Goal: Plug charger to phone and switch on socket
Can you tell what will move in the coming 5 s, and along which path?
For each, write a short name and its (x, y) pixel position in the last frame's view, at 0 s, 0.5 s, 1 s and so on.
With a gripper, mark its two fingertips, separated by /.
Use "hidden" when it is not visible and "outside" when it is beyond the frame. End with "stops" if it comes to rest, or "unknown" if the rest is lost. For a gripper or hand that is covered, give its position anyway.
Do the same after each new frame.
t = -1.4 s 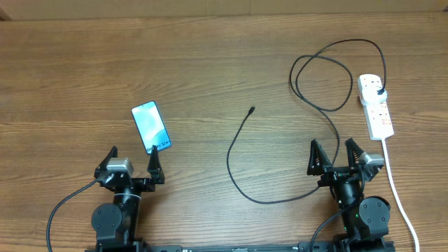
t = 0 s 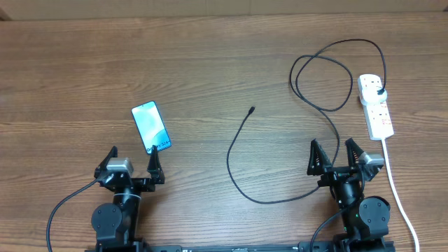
robot's left gripper: (117, 148)/(153, 147) (117, 148)/(153, 147) (117, 148)/(154, 147) (117, 148)/(154, 147) (114, 145)/(152, 144) (112, 137)/(151, 136) (114, 113)/(152, 111) (132, 106)/(165, 102) (133, 106)/(164, 100) (131, 117)/(160, 106) (138, 132)/(167, 119)

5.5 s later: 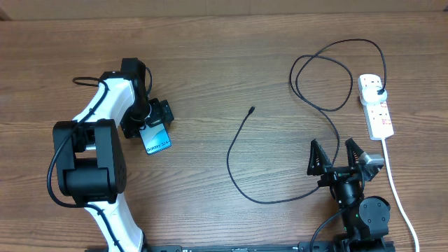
smartphone with blue screen: (151, 127) (151, 127) (151, 127) (151, 127) (153, 128) (160, 129) (172, 132) (178, 134) (180, 134) stops
robot's left gripper: (140, 135)/(168, 123) (137, 131)/(165, 120) (137, 131)/(164, 120) (137, 131)/(163, 121) (138, 132)/(164, 122) (149, 134)/(175, 127) (159, 134)/(186, 130) (167, 138)/(194, 131) (170, 134)/(197, 129) (169, 133)/(197, 133) (168, 134)/(195, 133)

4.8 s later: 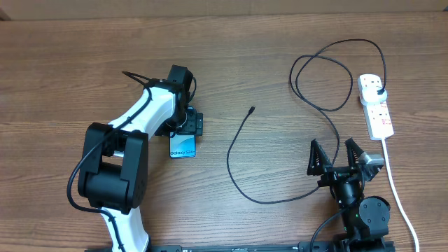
smartphone with blue screen: (182, 134) (182, 134) (182, 131) (185, 118) (192, 116) (198, 119) (203, 119) (211, 117) (221, 115) (218, 108) (216, 101)
robot's left gripper: (169, 134)/(196, 133) (169, 134)/(194, 133) (169, 135)/(193, 133) (169, 120)/(193, 118) (183, 116)/(207, 113) (187, 119)/(210, 115) (194, 122)/(216, 113) (205, 124)/(224, 109) (217, 124)/(232, 104) (217, 115)/(227, 90) (212, 109)/(219, 82)

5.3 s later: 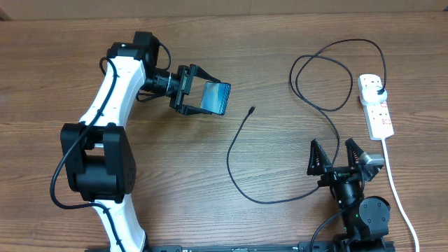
smartphone with blue screen: (214, 97) (214, 97) (214, 97) (214, 97) (213, 98) (212, 99) (213, 99) (214, 101) (216, 105) (207, 110) (196, 115)
robot's left gripper: (212, 109)/(219, 82) (212, 109)/(218, 82) (212, 109)/(218, 83) (212, 110)/(217, 83) (211, 110)/(217, 84) (210, 111)/(216, 85) (210, 111)/(216, 85) (214, 114)/(221, 88) (213, 116)/(221, 91) (201, 122)/(211, 99) (182, 125)/(194, 105)

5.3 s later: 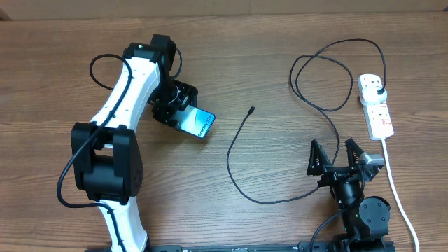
smartphone with blue screen: (189, 118) (189, 119) (190, 118) (193, 117) (198, 115) (203, 113) (208, 111) (211, 113) (212, 113) (214, 113) (240, 91)
robot's left gripper: (180, 128)/(193, 108) (180, 127)/(193, 107) (181, 127)/(194, 107) (184, 126)/(197, 106) (192, 123)/(203, 102) (202, 121)/(212, 99) (206, 121)/(216, 98) (210, 123)/(221, 101) (210, 123)/(221, 101) (210, 124)/(221, 99) (209, 118)/(224, 88)
robot's right gripper: (315, 141)/(348, 140) (306, 145)/(333, 141) (302, 126)/(330, 127) (282, 99)/(306, 107) (249, 105)/(266, 115) (226, 109)/(239, 116) (220, 109)/(229, 114) (221, 111)/(226, 114) (220, 115)/(222, 116) (221, 115)/(221, 115) (240, 105)/(240, 105)

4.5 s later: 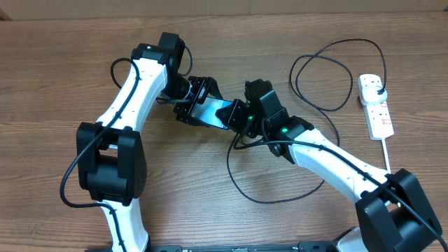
smartphone with blue screen: (214, 113) (240, 91) (255, 74) (253, 64) (249, 57) (249, 55) (249, 55) (247, 55) (222, 62) (187, 70) (178, 72)
robot's left gripper: (210, 124)/(221, 99) (209, 118)/(224, 88) (225, 78)/(240, 50) (236, 52)/(241, 29) (242, 48)/(245, 33) (243, 45)/(245, 36) (246, 45)/(248, 39) (246, 42)/(247, 42) (219, 50)/(219, 50) (182, 62)/(182, 61) (181, 60)/(181, 59)
robot's right gripper: (221, 115)/(221, 115) (240, 105)/(240, 105) (268, 70)/(268, 70) (268, 54)/(268, 54) (251, 60)/(251, 60) (251, 60)/(251, 60) (250, 59)/(250, 59) (251, 55)/(251, 61) (281, 70)/(283, 81) (272, 98)/(281, 106) (255, 95)/(266, 102)

